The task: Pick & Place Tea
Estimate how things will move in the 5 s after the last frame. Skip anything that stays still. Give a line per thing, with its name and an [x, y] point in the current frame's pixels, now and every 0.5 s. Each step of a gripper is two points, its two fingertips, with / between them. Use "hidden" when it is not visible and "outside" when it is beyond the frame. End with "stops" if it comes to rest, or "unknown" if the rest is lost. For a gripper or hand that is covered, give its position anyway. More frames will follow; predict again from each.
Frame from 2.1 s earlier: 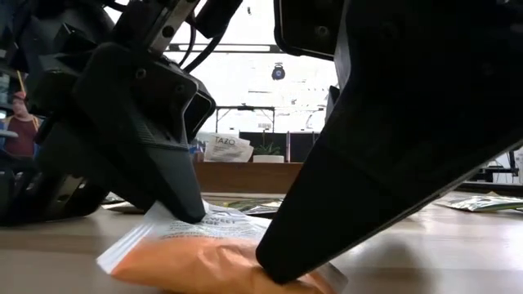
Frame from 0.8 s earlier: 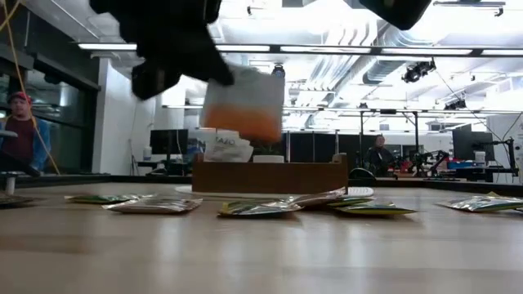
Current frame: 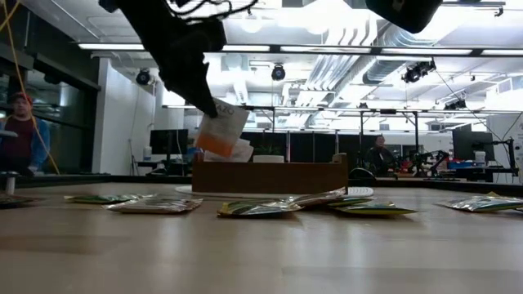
orange and white Tazo tea packet: [221, 127] [230, 130] [229, 144] [220, 154] [219, 155] stops
robot's left gripper: [217, 114]/[217, 114] [227, 117]/[227, 117] [226, 138]/[226, 138] [218, 143]/[218, 143] [217, 143]/[221, 142] [227, 121]/[232, 119] [216, 116]/[221, 114] [215, 91]/[221, 84] [223, 58]/[233, 39] [213, 113]/[226, 97] [213, 120]/[229, 105]
robot's right gripper: outside outside outside outside outside outside [309, 29]/[309, 29] [290, 91]/[290, 91] [282, 112]/[282, 112] [286, 151]/[286, 151] [273, 173]/[273, 173]

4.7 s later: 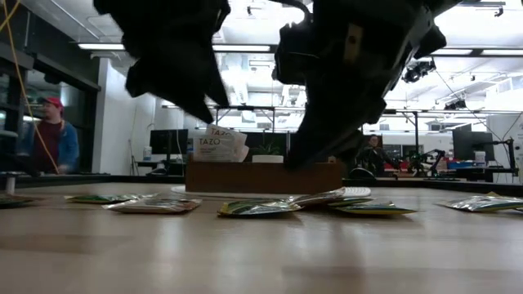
green and yellow tea packet: [259, 208] [256, 207] [253, 205] [249, 203] [249, 204] [248, 204] [248, 204] [248, 203] [249, 203] [241, 202] [226, 174]
robot's left gripper: [213, 121]/[228, 107] [212, 121]/[227, 106] [209, 123]/[225, 108] [185, 184]/[210, 171] [186, 194]/[216, 179] [195, 190]/[228, 171] [203, 207]/[236, 189] [219, 215]/[250, 194] [230, 209]/[231, 209] [204, 206]/[204, 206] [200, 166]/[200, 166]
robot's right gripper: [282, 166]/[282, 166] [272, 181]/[272, 181] [276, 222]/[276, 222] [278, 225]/[278, 225] [278, 226]/[278, 226] [277, 226]/[277, 226] [278, 226]/[278, 226] [290, 234]/[290, 234] [289, 231]/[289, 231] [293, 189]/[293, 189] [282, 111]/[282, 111]

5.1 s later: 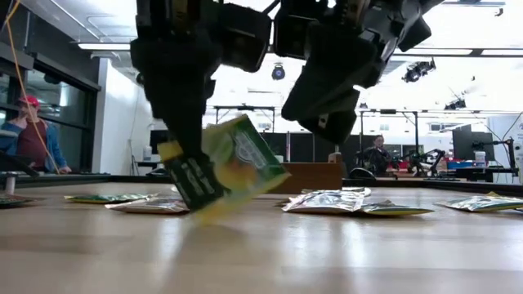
green and yellow tea packet: [223, 167] [222, 151] [228, 146] [245, 128] [241, 129] [244, 137] [253, 144] hidden hidden hidden hidden
robot's left gripper: [191, 155]/[191, 155] [191, 139]/[191, 139] [198, 136]/[198, 136] [217, 115]/[217, 115] [215, 117]/[215, 117] [208, 121]/[208, 121] [204, 125]/[203, 115] [196, 46]/[202, 32] outside outside outside
robot's right gripper: [280, 108]/[280, 108] [252, 81]/[252, 87] [246, 70]/[246, 104] [249, 72]/[248, 97] [252, 88]/[252, 89] [252, 95]/[252, 95] [267, 118]/[267, 118] [271, 26]/[271, 26] outside outside outside

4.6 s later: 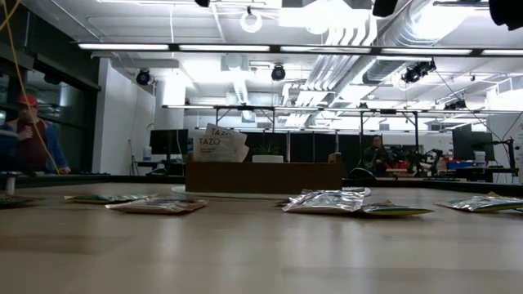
green and yellow tea packet: hidden hidden hidden hidden hidden hidden hidden hidden hidden [271, 81] [268, 108]
robot's left gripper: outside outside outside outside outside outside outside outside outside [270, 67]/[270, 67] [273, 118]/[273, 118]

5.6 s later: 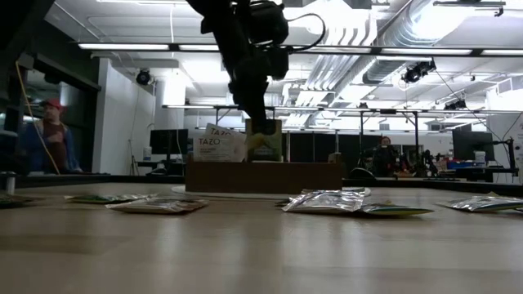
green and yellow tea packet: [264, 140] [266, 139] [265, 149] [263, 157] [262, 159] stops
robot's left gripper: [265, 127]/[265, 127] [268, 125]/[268, 125] [263, 146]/[263, 146] [261, 145]/[262, 145] [254, 135]/[256, 132] [239, 73]/[242, 65] [174, 88]/[179, 76] [148, 120]/[156, 108] [127, 156]/[135, 141] [109, 167]/[119, 155] [109, 167]/[119, 155]
robot's right gripper: outside outside outside outside outside outside outside outside [134, 111]/[134, 111] [125, 149]/[125, 149] [106, 165]/[106, 165]

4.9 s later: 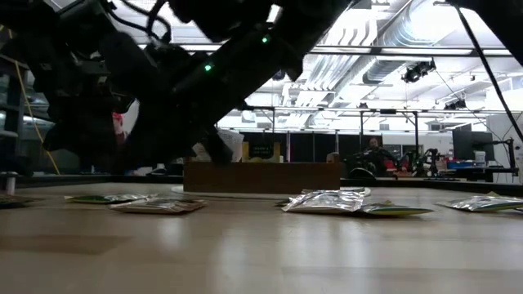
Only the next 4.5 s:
green and yellow tea packet: [110, 198] [110, 198] [110, 197] [109, 197] [108, 196] [106, 195] [107, 193] [106, 193] [108, 193] [115, 186]
robot's left gripper: [109, 167]/[119, 155] [107, 168]/[117, 156] [107, 167]/[116, 154] [99, 175]/[113, 162] [104, 193]/[119, 180] [119, 187]/[134, 170] [122, 183]/[128, 176] [125, 180]/[125, 180] [121, 183]/[121, 183] [128, 171]/[128, 171]
robot's right gripper: [112, 162]/[112, 162] [106, 163]/[106, 163] [102, 197]/[102, 197] [104, 207]/[104, 207] [103, 209]/[103, 209] [102, 209]/[102, 209] [101, 209]/[101, 209] [98, 207]/[98, 207] [106, 138]/[106, 138] outside

